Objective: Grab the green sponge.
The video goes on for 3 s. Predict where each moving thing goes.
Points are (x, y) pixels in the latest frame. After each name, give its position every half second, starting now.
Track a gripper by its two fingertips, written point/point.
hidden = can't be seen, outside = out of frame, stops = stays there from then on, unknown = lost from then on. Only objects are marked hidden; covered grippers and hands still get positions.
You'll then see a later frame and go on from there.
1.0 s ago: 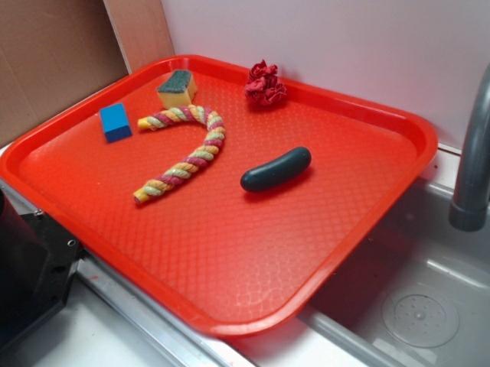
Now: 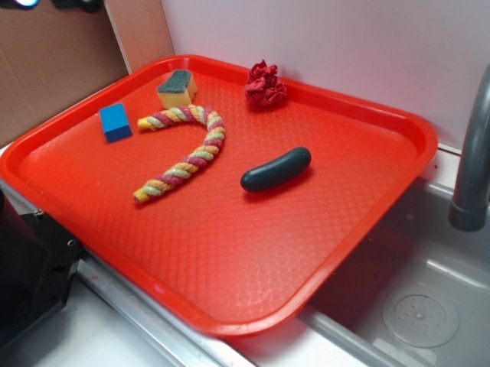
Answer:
yellow sponge with green top: (177, 89) (177, 89) (177, 89) (173, 89) (166, 89) (145, 57) (120, 31)
robot's right gripper: (34, 8)/(87, 10) (97, 37)/(152, 35) (135, 68)/(184, 68) (150, 90)/(193, 92) (155, 93)/(185, 94) (136, 59)/(170, 60) (121, 31)/(156, 33)

